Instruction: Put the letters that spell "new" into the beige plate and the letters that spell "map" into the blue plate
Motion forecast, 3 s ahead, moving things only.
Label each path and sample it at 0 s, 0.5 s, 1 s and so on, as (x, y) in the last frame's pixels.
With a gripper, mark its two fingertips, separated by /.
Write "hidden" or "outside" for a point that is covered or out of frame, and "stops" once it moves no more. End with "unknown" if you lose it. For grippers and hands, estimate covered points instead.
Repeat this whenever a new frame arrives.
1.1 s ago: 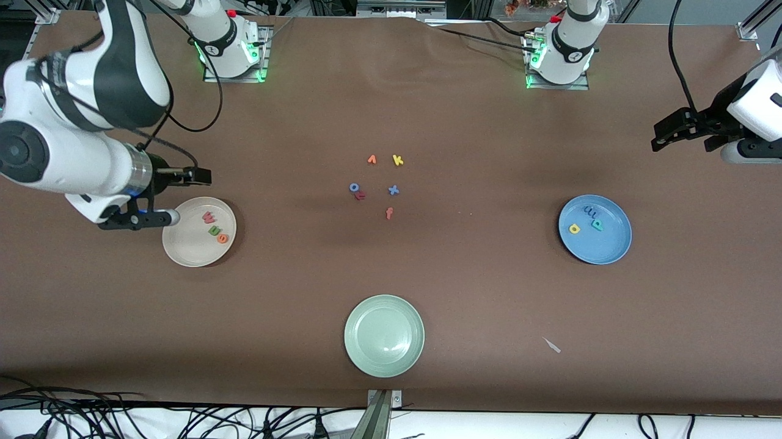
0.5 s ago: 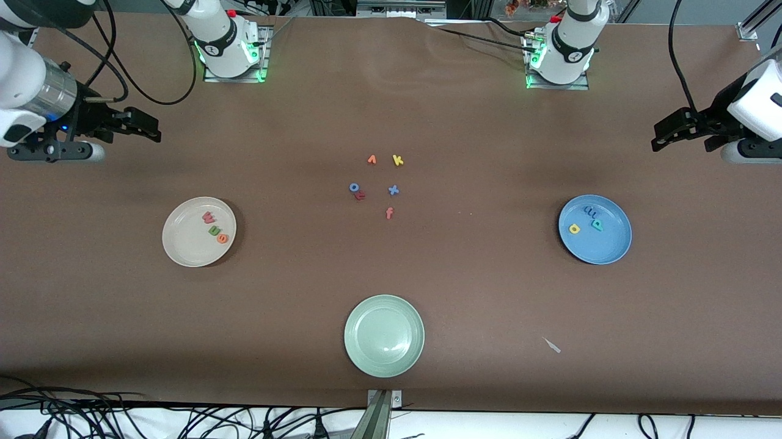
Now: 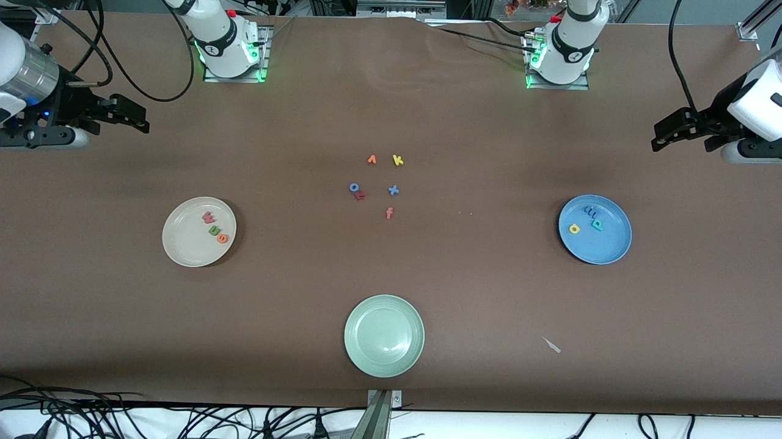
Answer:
robot's right gripper: (101, 131)/(146, 129) (102, 127)/(148, 125) (96, 129)/(143, 128) (95, 129)/(141, 128) (88, 133)/(136, 133) (88, 139)/(135, 139) (88, 141)/(135, 141)

